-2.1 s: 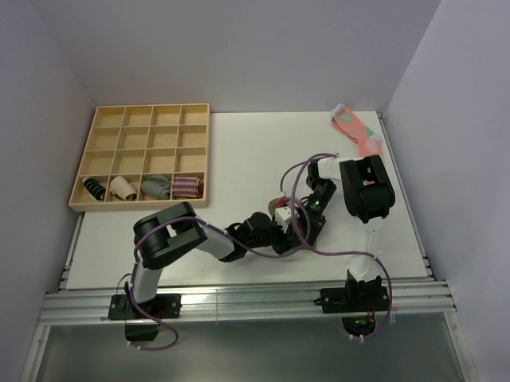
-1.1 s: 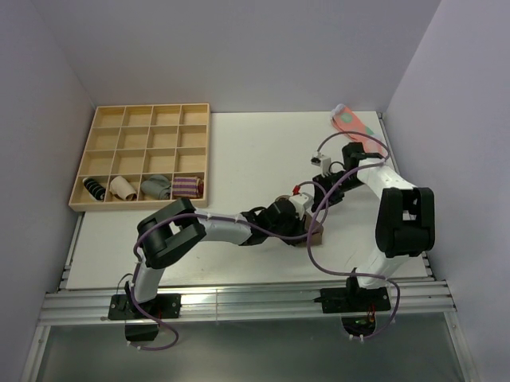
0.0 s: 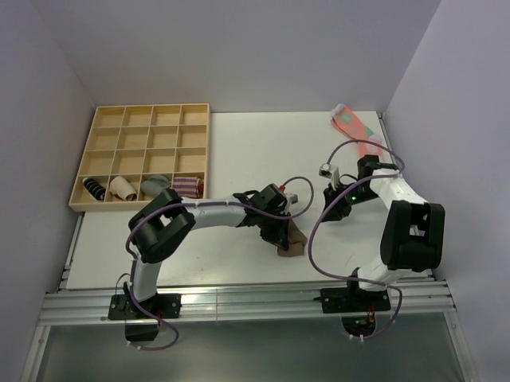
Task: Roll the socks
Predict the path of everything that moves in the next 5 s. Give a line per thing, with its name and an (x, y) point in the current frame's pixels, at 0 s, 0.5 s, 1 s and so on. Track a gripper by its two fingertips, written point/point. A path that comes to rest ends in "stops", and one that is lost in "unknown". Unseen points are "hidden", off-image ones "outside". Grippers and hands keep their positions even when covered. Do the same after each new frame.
robot's left gripper: (285, 249)/(287, 249) (288, 252)/(289, 252) (287, 252)/(288, 252) (287, 252)/(289, 252) (287, 252)/(288, 252) (286, 252)/(287, 251) (282, 247)/(286, 245) (265, 234)/(270, 232) (273, 228)/(278, 231) (281, 237)/(288, 246) (290, 241)/(296, 251)
robot's right gripper: (320, 220)/(322, 217) (309, 244)/(310, 236) (303, 255)/(302, 245) (301, 261)/(300, 250) (298, 260)/(297, 249) (296, 254)/(295, 250) (295, 253)/(295, 250) (298, 253)/(298, 251) (300, 248)/(300, 247) stops

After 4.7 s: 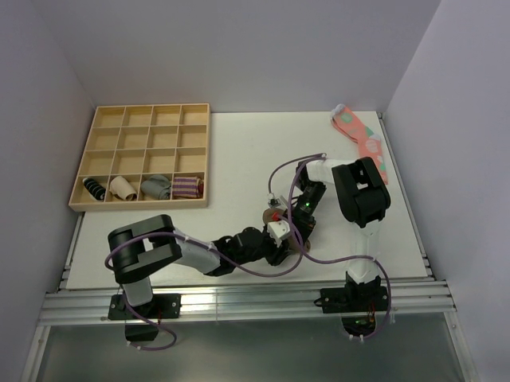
brown sock: (288, 232) (288, 232) (289, 230) (289, 229) (288, 231) (288, 236) (285, 242) (283, 245) (282, 246) stops
robot's left gripper: (288, 241)/(294, 250) (291, 241)/(296, 250) (296, 244)/(297, 246) (295, 240)/(297, 241) (294, 242)/(295, 243) (288, 248)/(289, 248) (285, 255)/(286, 255) (282, 259)/(282, 259) (281, 259)/(282, 259) (280, 259)/(281, 259) (277, 258)/(278, 258)
robot's right gripper: (299, 248)/(299, 247) (299, 248)/(299, 247) (301, 248)/(301, 246) (295, 238)/(298, 232) (296, 217)/(301, 210) (306, 229)/(311, 217) (303, 254)/(302, 238) (296, 265)/(293, 247) (291, 271)/(287, 253) (288, 268)/(286, 255) (285, 263)/(284, 258)

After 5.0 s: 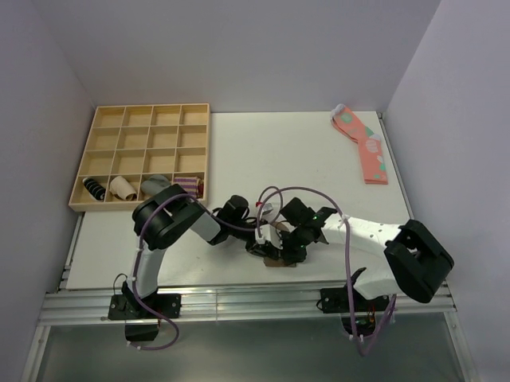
brown sock: (279, 245) (278, 243) (279, 243) (283, 242) (285, 241) (285, 241) (287, 241) (293, 242) (298, 243) (294, 242) (293, 242)
robot's left gripper: (277, 259)/(278, 258) (269, 247)/(271, 247) (265, 242)/(268, 242) (264, 240)/(268, 242) (276, 248)/(282, 254) (279, 246)/(286, 255) (286, 250)/(287, 252) (292, 250)/(292, 250) (297, 253)/(297, 253) (293, 249)/(293, 249) (291, 247)/(291, 247)
robot's right gripper: (285, 263)/(284, 258) (283, 258)/(283, 254) (285, 258)/(285, 255) (290, 258)/(290, 256) (292, 256)/(292, 254) (292, 256)/(292, 254) (294, 255)/(294, 253) (293, 247)/(294, 241) (297, 223)/(300, 216) (307, 227)/(310, 217) (309, 249)/(310, 234)

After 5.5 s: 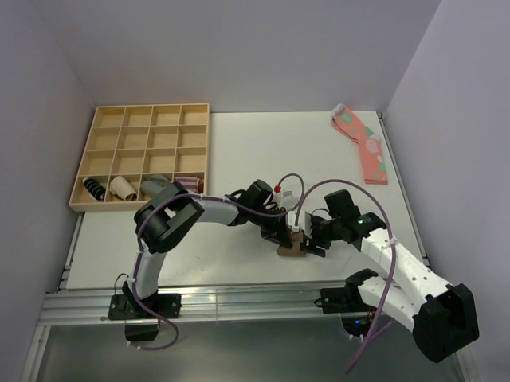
brown sock: (292, 243) (292, 243) (292, 243) (291, 242) (292, 240) (295, 238) (298, 237) (300, 236) stops
robot's left gripper: (290, 247)/(290, 247) (290, 248)/(290, 248) (290, 248)/(290, 248) (289, 247)/(289, 247) (287, 241)/(288, 240) (279, 234)/(284, 233) (278, 235)/(286, 239) (287, 234)/(295, 243) (288, 241)/(295, 252) stops
robot's right gripper: (302, 251)/(302, 232) (297, 263)/(296, 245) (294, 258)/(294, 244) (293, 253)/(294, 245) (296, 249)/(296, 244) (299, 245)/(300, 243) stops

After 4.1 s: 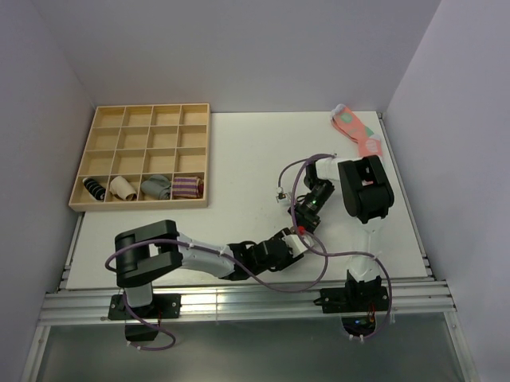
brown sock: (301, 236) (302, 236) (303, 237) (304, 237) hidden (313, 240) stops
robot's left gripper: (288, 241)/(294, 253) (288, 241)/(294, 253) (290, 241)/(296, 253) (295, 242)/(298, 249) (297, 240)/(300, 247) (301, 244)/(303, 250) stops
robot's right gripper: (301, 245)/(302, 244) (301, 245)/(302, 244) (302, 246)/(303, 245) (304, 246)/(306, 246) (303, 241)/(306, 239) (306, 214)/(310, 211) (317, 213)/(321, 207) (324, 232)/(327, 221) (324, 244)/(325, 228) (321, 241)/(324, 224) (324, 236)/(327, 223)

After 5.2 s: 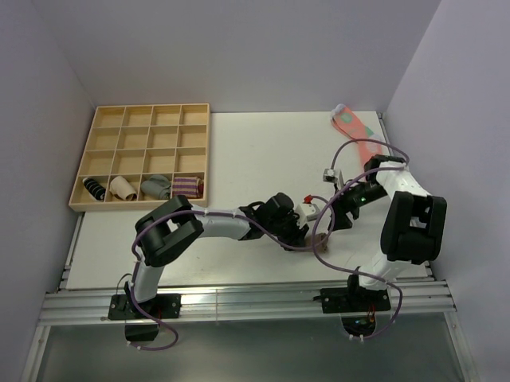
robot's left gripper: (302, 245)/(304, 249) (302, 245)/(304, 249) (302, 245)/(304, 249) (304, 245)/(306, 250) (307, 244)/(309, 249) (307, 243)/(310, 248) (308, 243)/(311, 247) (302, 238)/(306, 247) (292, 231)/(299, 245) (298, 234)/(303, 251) (308, 231)/(312, 250)
robot's right gripper: (328, 230)/(331, 218) (325, 227)/(330, 222) (325, 226)/(332, 223) (319, 235)/(325, 230) (322, 242)/(328, 237) (326, 244)/(329, 242) (328, 246)/(329, 246) stops

